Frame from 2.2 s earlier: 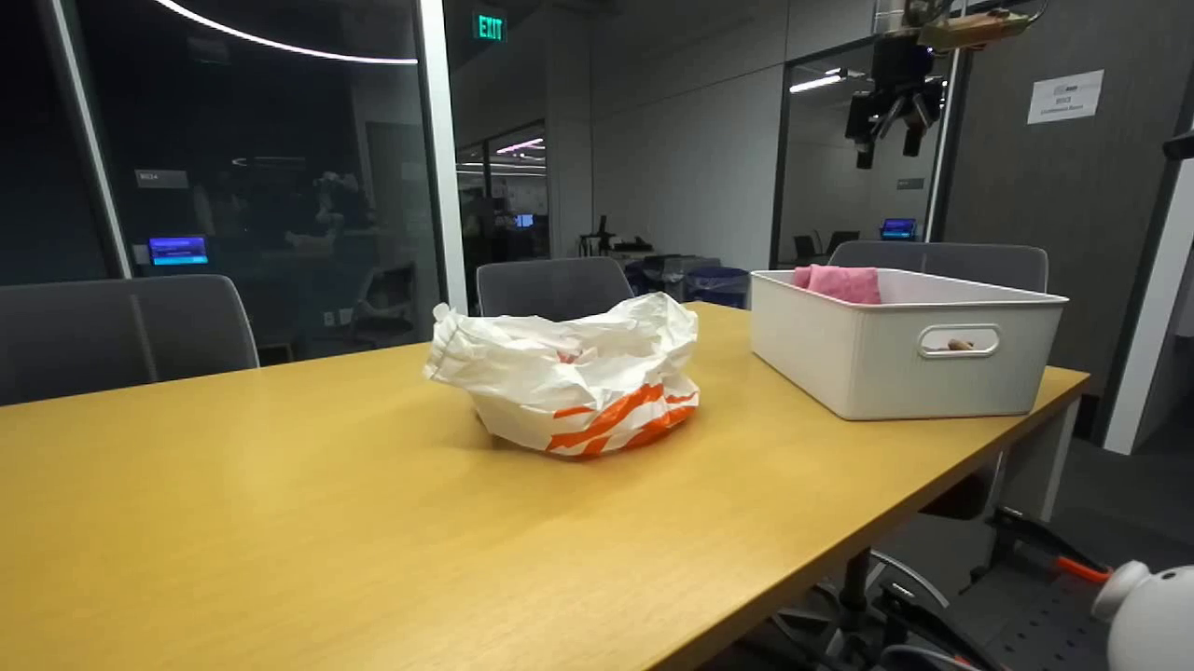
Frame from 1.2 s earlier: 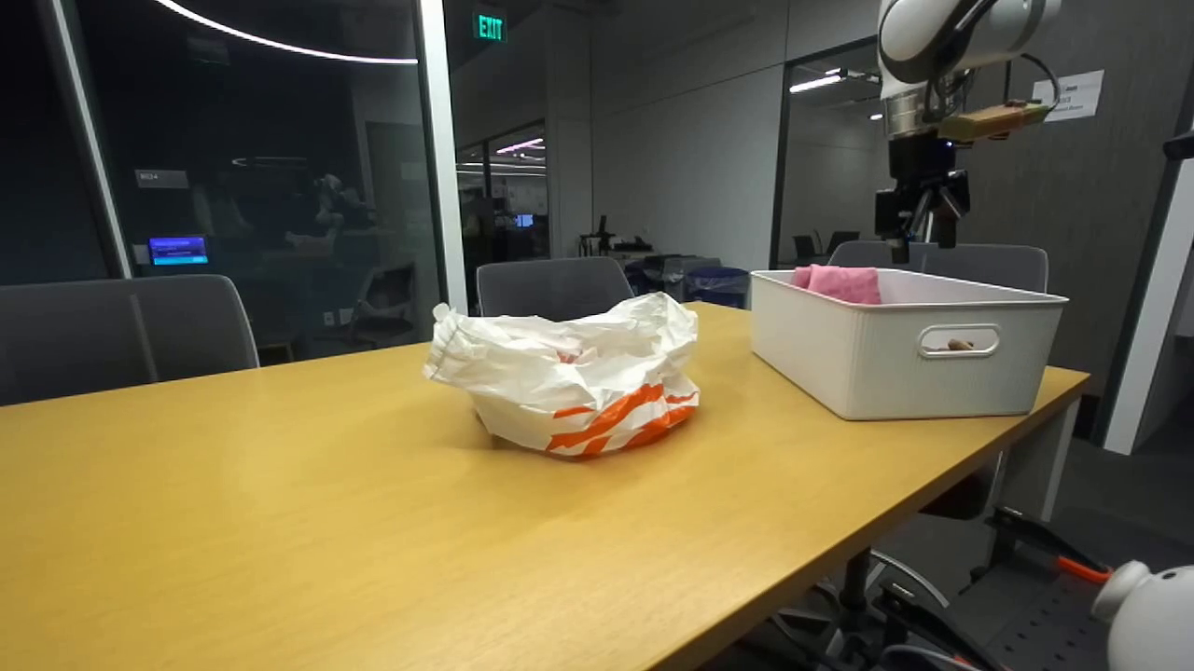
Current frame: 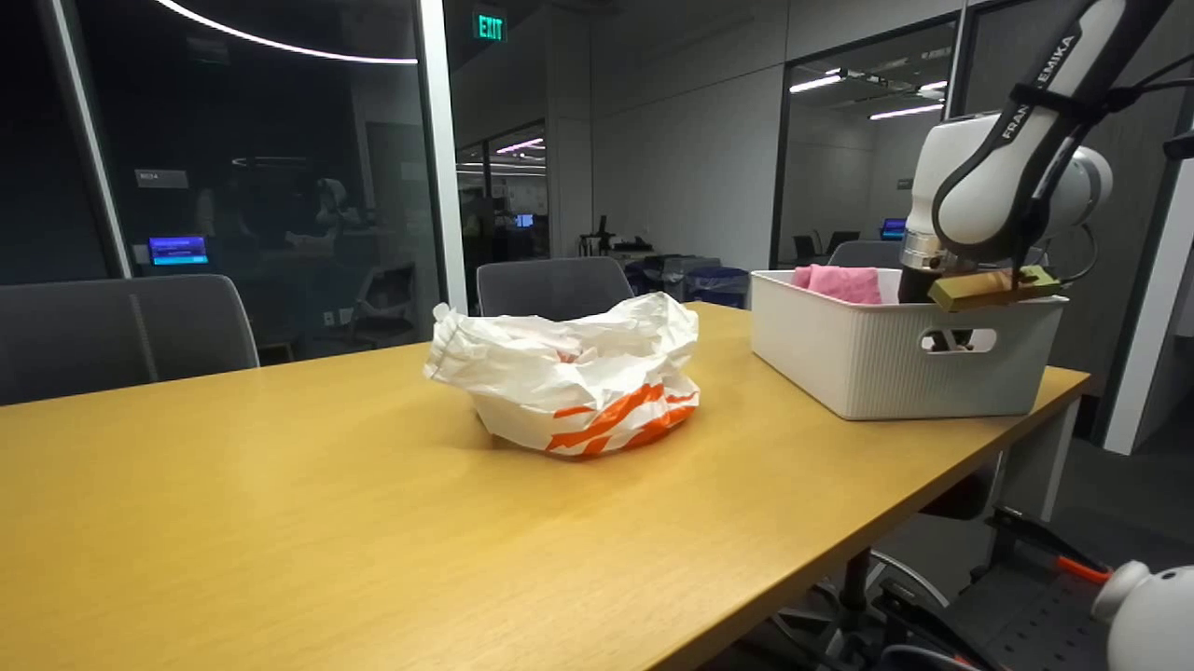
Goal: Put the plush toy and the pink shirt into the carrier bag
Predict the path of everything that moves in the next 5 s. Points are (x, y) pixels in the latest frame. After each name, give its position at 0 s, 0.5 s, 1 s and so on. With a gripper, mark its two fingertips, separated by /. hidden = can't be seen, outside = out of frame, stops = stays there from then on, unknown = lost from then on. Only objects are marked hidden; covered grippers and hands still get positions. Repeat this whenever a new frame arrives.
brown plush toy: (933, 350) (929, 352) (924, 323) (847, 269) (759, 212) (680, 174) (636, 217) (592, 260) (568, 295) (575, 318) (578, 340)
gripper: (934, 366)/(890, 373) (925, 367)/(910, 370) (919, 325)/(908, 327) (868, 201)/(858, 202) (772, 140)/(763, 138) (700, 165)/(694, 162) (663, 219)/(659, 217) (608, 268)/(604, 270) (597, 280)/(594, 283) (626, 320)/(623, 323) (592, 333)/(588, 336)

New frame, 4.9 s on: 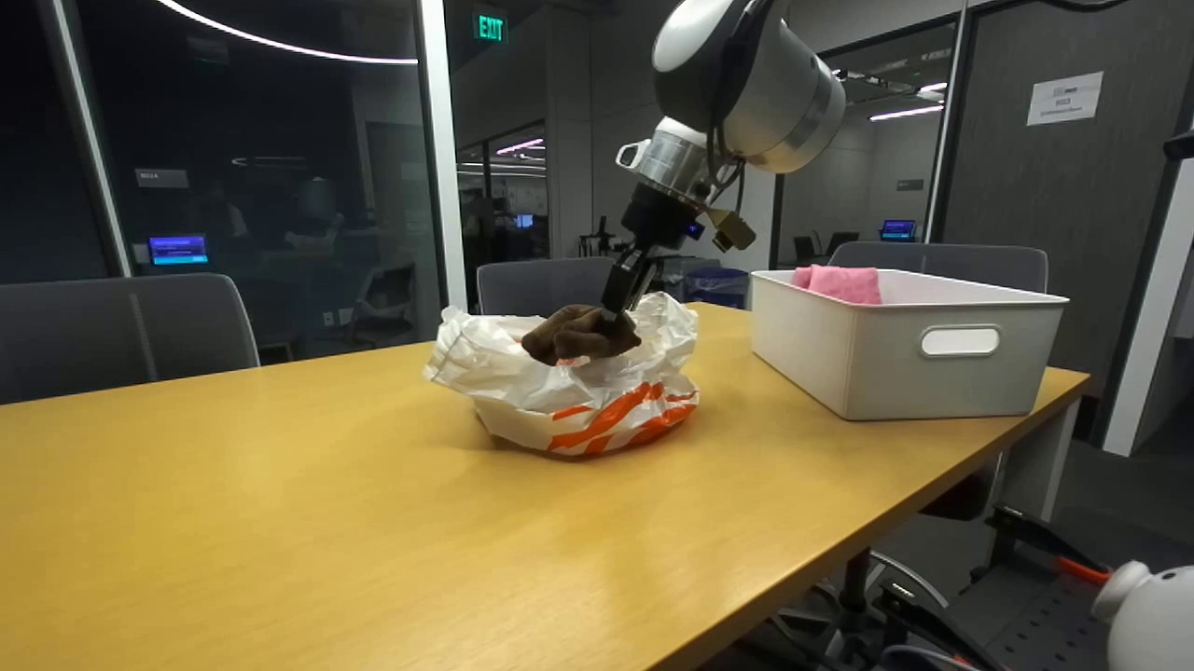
brown plush toy: (580, 335) (573, 352) (566, 368) stops
gripper: (605, 332)/(601, 335) (562, 324)/(556, 327) (585, 315)/(569, 323) (670, 269)/(653, 273) (786, 222)/(761, 232) (835, 202)/(804, 218) (841, 231)/(804, 249) (868, 270)/(828, 294) (877, 303)/(831, 324) (859, 317)/(810, 324) (846, 330)/(814, 331)

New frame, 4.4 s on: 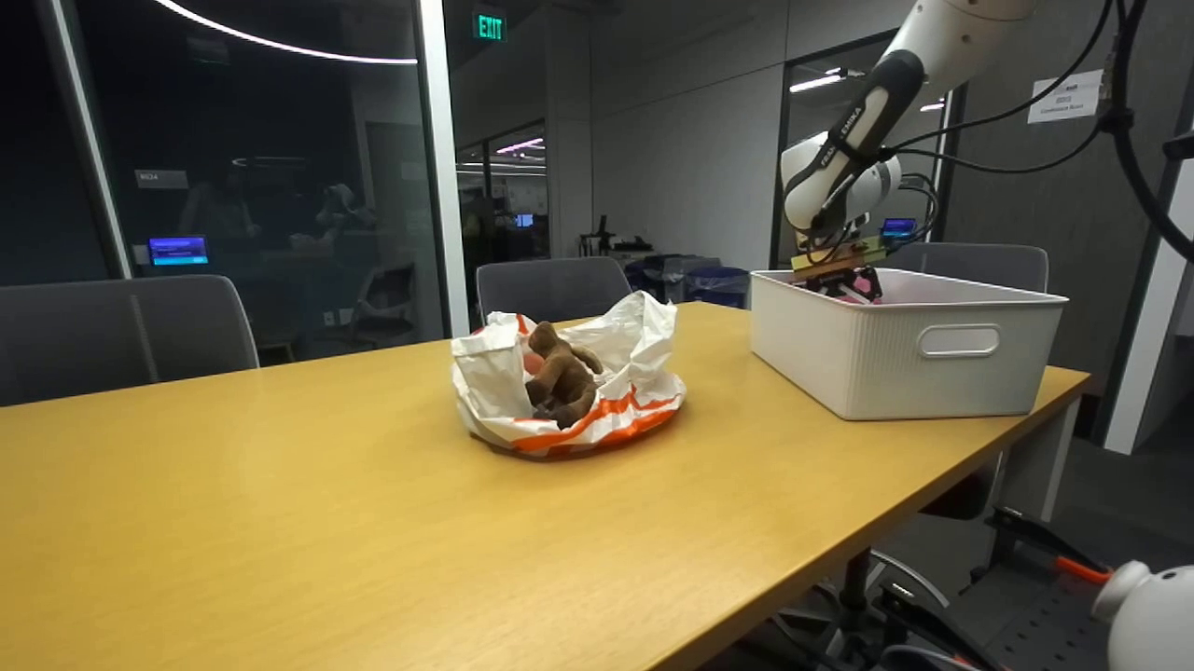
pink shirt: (836, 300) (836, 300) (836, 300) (837, 299) (838, 293) (840, 272) (837, 243) (829, 212) (823, 216) (818, 238) (813, 261)
gripper: (865, 316)/(816, 326) (847, 326)/(810, 329) (838, 331)/(829, 331) (835, 318)/(833, 318) (862, 286)/(860, 286) (852, 229)/(850, 229) (865, 153)/(863, 153) (829, 93)/(828, 93) (837, 60)/(837, 60) (837, 80)/(838, 79) (771, 164)/(772, 164)

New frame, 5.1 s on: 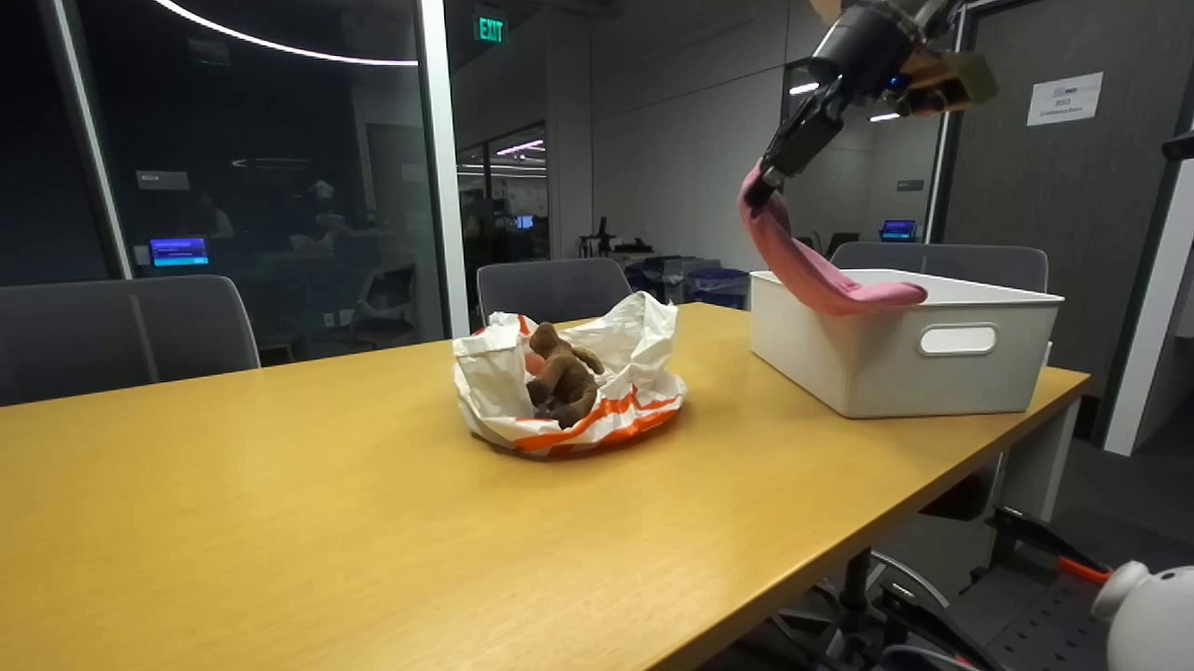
pink shirt: (812, 267) (792, 308) (803, 333) (830, 349) (857, 365) stops
white plastic bin: (901, 341) (901, 341) (907, 340) (915, 339) (923, 338) stops
gripper: (751, 201)/(752, 202) (678, 308)/(678, 309) (710, 367)/(712, 387) (756, 310)/(758, 343) (812, 290)/(816, 321) (810, 299)/(815, 330) (822, 237)/(831, 255) (851, 215)/(863, 231) (871, 230)/(887, 244) (874, 254)/(895, 267) (869, 271)/(896, 281)

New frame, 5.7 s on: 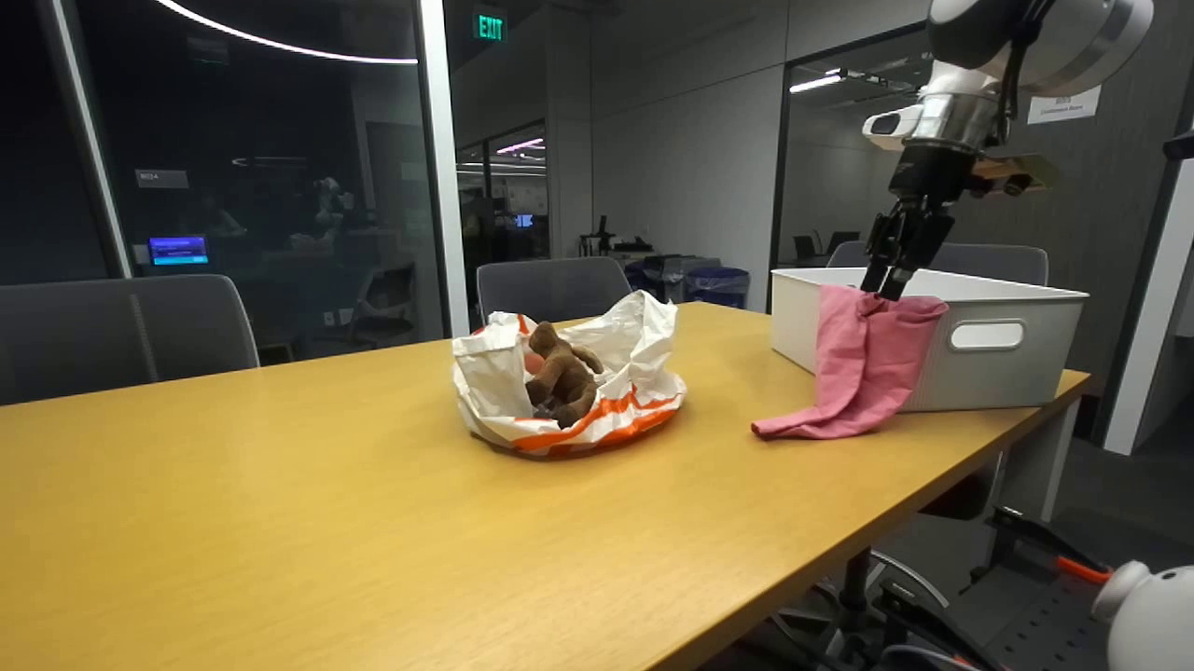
pink shirt: (864, 369) (864, 369) (864, 369) (864, 369) (861, 366) (855, 356) (841, 319) (815, 283) (737, 253) (660, 223) (609, 216)
gripper: (868, 290)/(888, 297) (852, 263)/(878, 280) (843, 262)/(871, 282) (842, 278)/(870, 301) (850, 286)/(877, 307) (853, 290)/(866, 300) (855, 289)/(858, 291) (815, 191)/(816, 194) (766, 45)/(765, 47) (687, 87)/(686, 91) (597, 99)/(597, 103)

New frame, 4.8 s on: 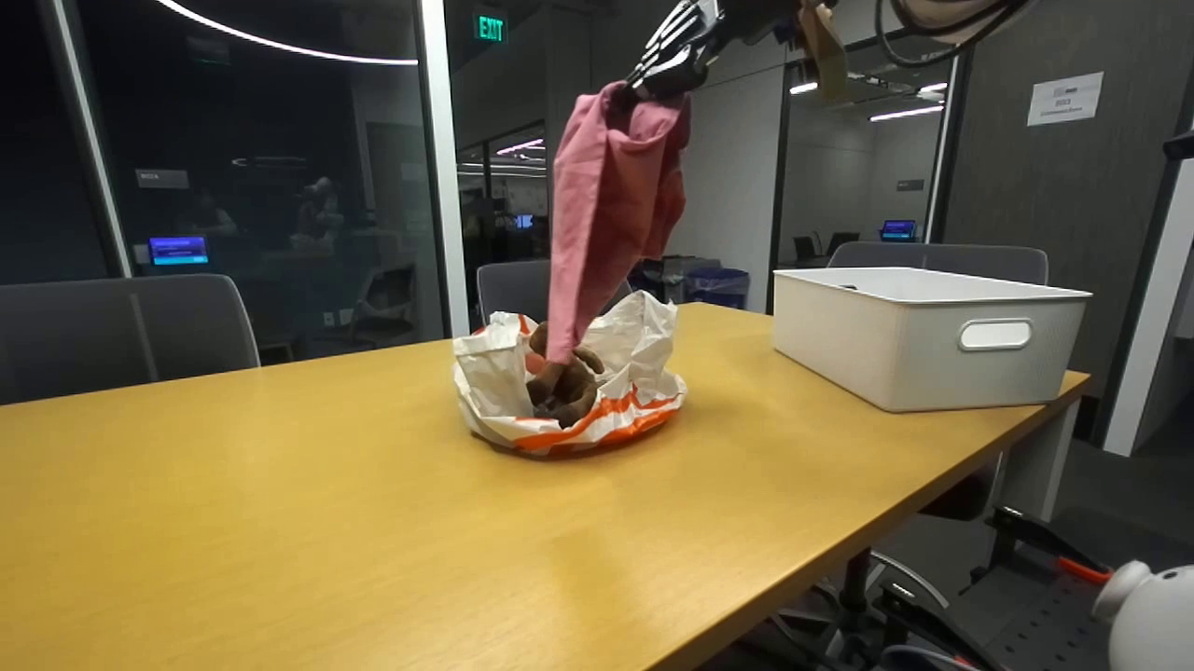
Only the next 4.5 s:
pink shirt: (614, 205) (604, 235) (615, 289) (609, 305) (599, 316) (586, 332) (572, 342) (567, 356) (569, 356) (602, 353)
gripper: (619, 101)/(618, 105) (607, 144)/(606, 149) (620, 221)/(620, 226) (609, 246)/(608, 251) (593, 275)/(594, 279) (573, 307)/(574, 312) (558, 323)/(560, 329) (545, 367)/(547, 373) (540, 349)/(552, 382) (591, 310)/(615, 360)

